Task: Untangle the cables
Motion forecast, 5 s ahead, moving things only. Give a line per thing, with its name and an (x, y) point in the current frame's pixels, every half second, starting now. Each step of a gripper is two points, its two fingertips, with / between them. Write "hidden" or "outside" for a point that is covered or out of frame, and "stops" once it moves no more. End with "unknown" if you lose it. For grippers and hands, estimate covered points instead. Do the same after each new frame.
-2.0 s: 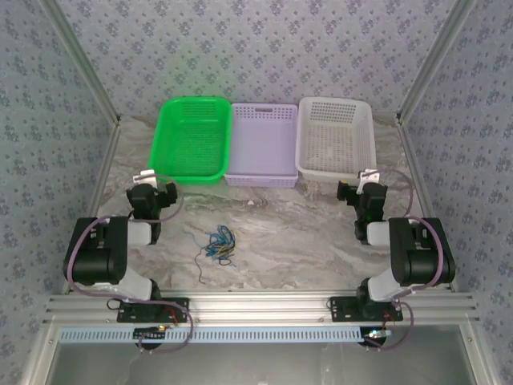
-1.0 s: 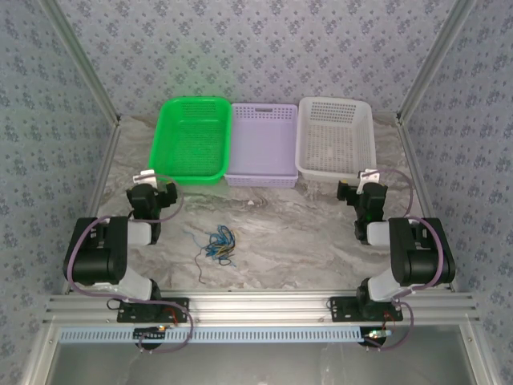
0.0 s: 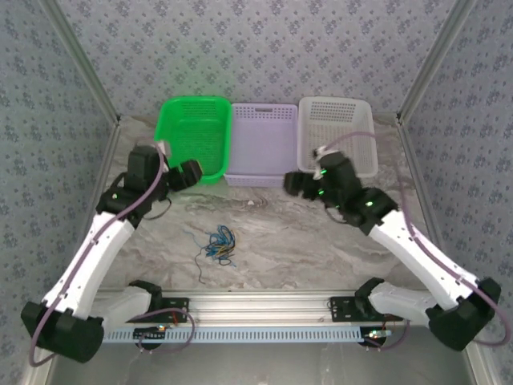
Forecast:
black cable: (222, 245) (222, 245) (222, 244) (225, 239) (234, 226) (240, 217) (249, 219) (262, 224) (264, 225) (262, 229) (278, 219)
blue cable: (220, 242) (220, 242) (219, 241) (221, 232) (225, 218) (224, 207) (235, 210) (248, 220) (248, 223) (244, 225) (207, 227)
yellow cable: (226, 244) (226, 244) (226, 244) (228, 240) (232, 224) (235, 211) (246, 214) (261, 221) (264, 222) (258, 223) (229, 224)
black cable: (214, 252) (214, 252) (214, 251) (215, 245) (220, 229) (222, 217) (231, 219) (242, 225) (239, 227) (235, 228) (200, 232)
blue cable: (215, 247) (215, 247) (215, 246) (220, 241) (224, 226) (225, 214) (235, 218) (247, 228) (247, 230) (244, 230) (207, 234)
robot's left gripper: (173, 177)/(196, 168) (192, 243)/(204, 237) (198, 249)/(208, 244) (204, 251)/(216, 245) (216, 226)/(216, 226) (217, 213)/(217, 212) (220, 215)/(221, 214) (205, 229)/(219, 225) (240, 216)/(258, 217) (248, 214)/(248, 214) (208, 212)/(209, 212)
robot's right gripper: (289, 177)/(314, 179) (226, 243)/(242, 235) (221, 243)/(233, 237) (226, 236)/(226, 236) (245, 222)/(245, 222) (264, 210)/(265, 210) (274, 212)/(274, 212) (284, 214)/(285, 214) (289, 219)/(289, 219) (295, 223)/(295, 223) (321, 206)/(322, 206)

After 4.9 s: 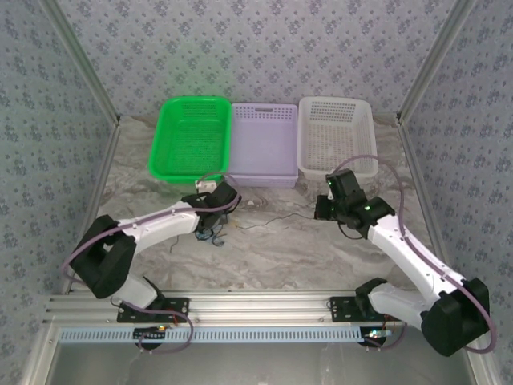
black cable: (277, 219) (288, 220) (300, 220) (309, 221) (310, 223) (311, 225) (307, 218) (303, 211) (301, 211) (297, 212) (291, 212)
yellow cable: (229, 224) (224, 227) (219, 230) (215, 233) (215, 233) (215, 233) hidden hidden hidden hidden hidden
robot's left gripper: (208, 212)/(209, 212) (202, 216)/(203, 216) (199, 212)/(215, 210) (249, 217)/(259, 218) (278, 220)/(288, 218) (283, 217)/(290, 210) (293, 209)/(303, 207) (291, 223)/(304, 226) (295, 226)/(296, 226) (268, 224)/(269, 224) (260, 230)/(277, 237)
robot's right gripper: (321, 206)/(321, 206) (331, 195)/(332, 195) (325, 193)/(326, 193) (334, 214)/(334, 214) (336, 219)/(337, 220) (331, 220)/(331, 220) (323, 198)/(323, 198) (320, 193)/(320, 193) (319, 194)/(319, 194) (300, 201)/(301, 201) (296, 202)/(296, 202)

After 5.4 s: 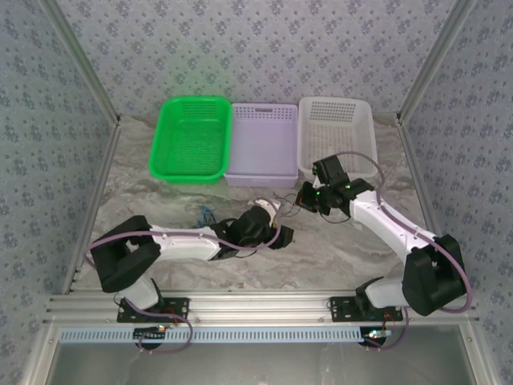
black cable: (286, 213) (282, 213) (275, 215) (268, 217) (264, 219) (261, 220) (260, 221) (259, 222) stops
robot's left gripper: (275, 224)/(291, 231) (276, 222)/(276, 223) (256, 227)/(256, 227) (241, 224)/(242, 224) (235, 224)/(236, 224) (233, 223)/(233, 224) (231, 225)/(232, 225) (225, 225)/(225, 225) (224, 225)/(225, 225) (219, 226)/(219, 226) (217, 226)/(218, 226)
robot's right gripper: (298, 202)/(298, 202) (298, 200)/(298, 201) (292, 193)/(304, 199) (290, 198)/(302, 197) (285, 205)/(298, 199) (284, 201)/(291, 198) (282, 210)/(293, 205) (285, 203)/(295, 199) (282, 198)/(293, 194) (283, 218)/(295, 211) (279, 219)/(286, 215)

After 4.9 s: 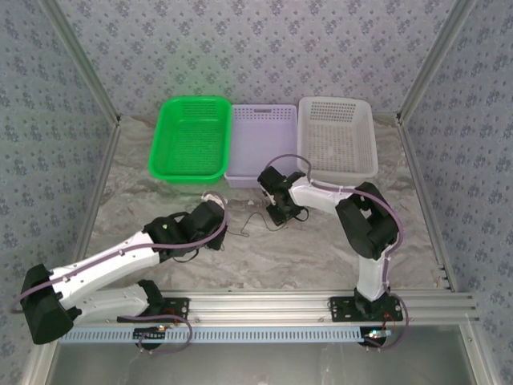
black cable: (253, 225) (270, 203) (290, 176) (306, 153) (323, 126) (307, 116) (272, 129) (258, 143) (253, 146) stops
robot's left gripper: (217, 226)/(218, 226) (217, 226)/(218, 226) (233, 233)/(234, 233) (257, 237)/(258, 237) (310, 176)/(311, 176) (289, 140)/(290, 140) (259, 152)/(261, 152) (245, 155)/(262, 153) (187, 194)/(202, 187) (176, 234)/(188, 221) (179, 239)/(188, 229)
robot's right gripper: (280, 219)/(288, 214) (283, 214)/(284, 214) (332, 124)/(332, 124) (360, 78)/(360, 78) (351, 65)/(351, 65) (322, 66)/(323, 66) (271, 104)/(271, 104) (270, 103)/(283, 108) (247, 156)/(260, 154) (208, 212)/(220, 206) (209, 212)/(216, 209)

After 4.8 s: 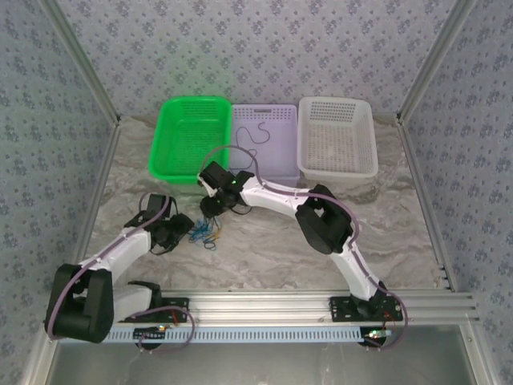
blue cable: (204, 228) (203, 227) (222, 215) (247, 193) (293, 168) (313, 154) (292, 163) (277, 173) (273, 182) (268, 198) (266, 211)
yellow cable: (215, 233) (215, 233) (226, 225) (251, 207) (259, 214) stops
black cable: (198, 229) (198, 229) (210, 227) (224, 224) (228, 223) stops
blue cable: (202, 235) (202, 235) (208, 232) (216, 227) stops
robot's left gripper: (179, 238)/(189, 226) (179, 239)/(182, 235) (180, 236)/(180, 235) (180, 234)/(180, 234) (180, 228)/(181, 227) (182, 220)/(188, 214) (211, 171)/(223, 164) (251, 186)/(264, 187) (248, 184)/(248, 184) (233, 156)/(233, 157) (228, 159)/(228, 160)
robot's right gripper: (208, 210)/(217, 205) (212, 211)/(212, 211) (251, 177)/(252, 177) (285, 162)/(285, 162) (314, 156)/(315, 156) (341, 139)/(341, 139) (310, 150)/(311, 150) (289, 160)/(289, 160) (283, 170)/(284, 170) (272, 201)/(272, 201) (272, 212)/(272, 212)

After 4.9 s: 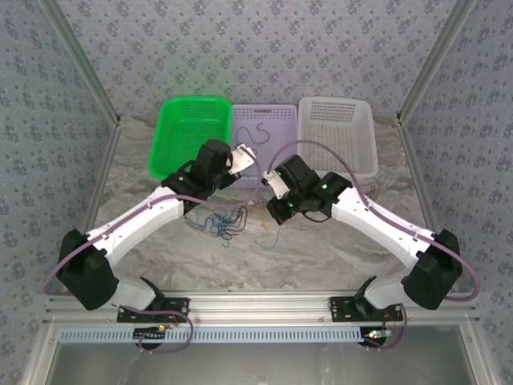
blue cable: (266, 210) (267, 213) (275, 189) (298, 158) (322, 139) (336, 139) (335, 143) stops
yellow cable: (259, 214) (259, 214) (259, 214) (259, 214) (259, 214) (259, 214) (259, 214) (259, 214) (259, 214) (260, 213) (269, 212)
robot's left gripper: (230, 157)/(230, 157) (225, 147)/(233, 161) (222, 149)/(234, 165) (222, 162)/(236, 178) (219, 179)/(232, 184) (214, 195)/(227, 197) (207, 203)/(220, 201) (192, 225)/(204, 217) (218, 219)/(230, 214) (229, 217)/(238, 215) (229, 219)/(230, 218)
robot's right gripper: (271, 210)/(272, 210) (273, 213)/(274, 212) (287, 179)/(287, 179) (316, 152)/(316, 152) (349, 116)/(349, 116) (342, 126)/(350, 134) (330, 139)/(341, 144) (267, 215)/(281, 213) (261, 222)/(269, 219) (267, 225)/(268, 224) (289, 209)/(290, 209)

